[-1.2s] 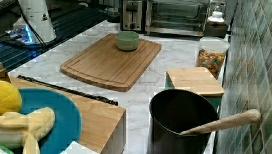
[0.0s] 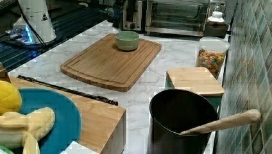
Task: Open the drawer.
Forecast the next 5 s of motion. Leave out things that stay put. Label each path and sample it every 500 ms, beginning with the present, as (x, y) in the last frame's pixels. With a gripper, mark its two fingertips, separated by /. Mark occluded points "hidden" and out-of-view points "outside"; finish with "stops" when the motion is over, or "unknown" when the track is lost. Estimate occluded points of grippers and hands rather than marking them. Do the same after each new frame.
wooden drawer with black handle: (42, 120) (42, 120) (42, 120) (42, 120) (42, 120) (42, 120) (42, 120) (46, 116) (59, 101) (73, 87) (77, 83)
black robot gripper: (116, 29)/(130, 21) (89, 54)/(108, 45) (68, 66)/(92, 56) (60, 76)/(85, 65) (60, 84)/(83, 71) (58, 91)/(84, 83) (57, 98)/(84, 94) (64, 97)/(87, 90) (77, 84)/(99, 78) (90, 69)/(112, 66) (95, 65)/(115, 62)

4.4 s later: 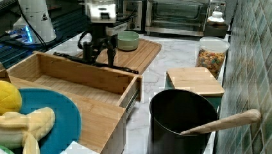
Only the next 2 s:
wooden drawer with black handle: (72, 88) (76, 84) (80, 80) (82, 78) (82, 78)
black robot gripper: (89, 70)/(111, 67) (94, 66)/(114, 63) (99, 61)/(117, 59) (101, 59)/(119, 57) (101, 59)/(119, 57)

